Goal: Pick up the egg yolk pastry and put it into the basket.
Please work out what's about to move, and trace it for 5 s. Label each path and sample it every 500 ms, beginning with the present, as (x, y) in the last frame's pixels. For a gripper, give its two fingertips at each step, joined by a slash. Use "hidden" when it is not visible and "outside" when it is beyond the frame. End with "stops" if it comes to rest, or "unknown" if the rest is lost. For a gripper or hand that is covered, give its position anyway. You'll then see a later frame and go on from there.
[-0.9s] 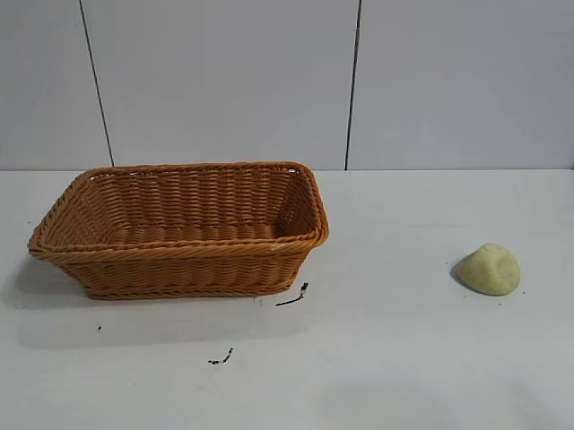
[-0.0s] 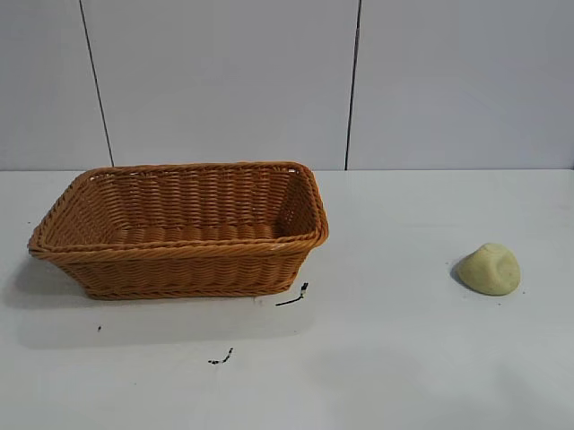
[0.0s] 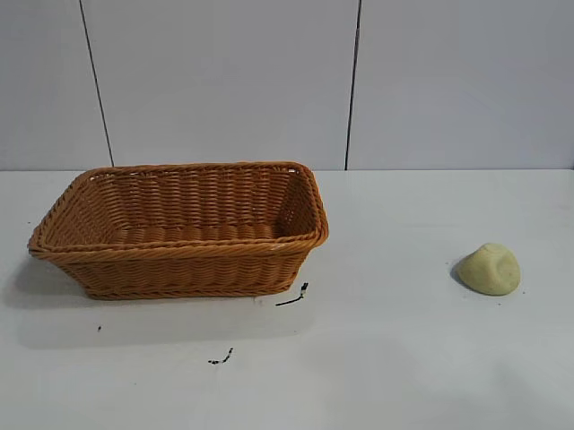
pale yellow egg yolk pastry: (489, 270) (489, 270) (489, 270) (489, 270) (489, 270) (489, 270) (489, 270) (489, 270) (491, 266) (494, 175) (476, 97)
robot's right gripper: outside outside (528, 192)/outside (478, 246)/(533, 248) (471, 265)/(524, 268) (457, 267)/(509, 267) (462, 267)/(514, 264) (462, 270)/(514, 268) (479, 282)/(508, 280) (489, 190)/(498, 190) (466, 107)/(476, 107)

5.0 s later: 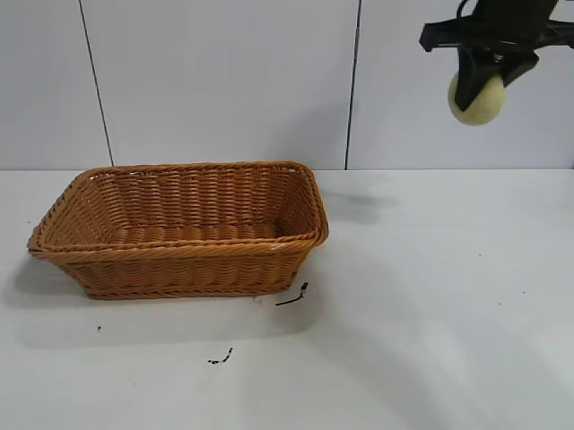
pale yellow egg yolk pastry: (476, 97) (336, 117) (204, 190) (202, 221) (202, 229) stops
robot's right gripper: (466, 107)/(476, 107) (291, 104)/(300, 102) (201, 200)/(209, 198) (186, 225)/(224, 213) (215, 150)/(262, 143) (380, 123)/(425, 121) (445, 134)/(493, 134) (486, 99)/(542, 98) outside outside outside

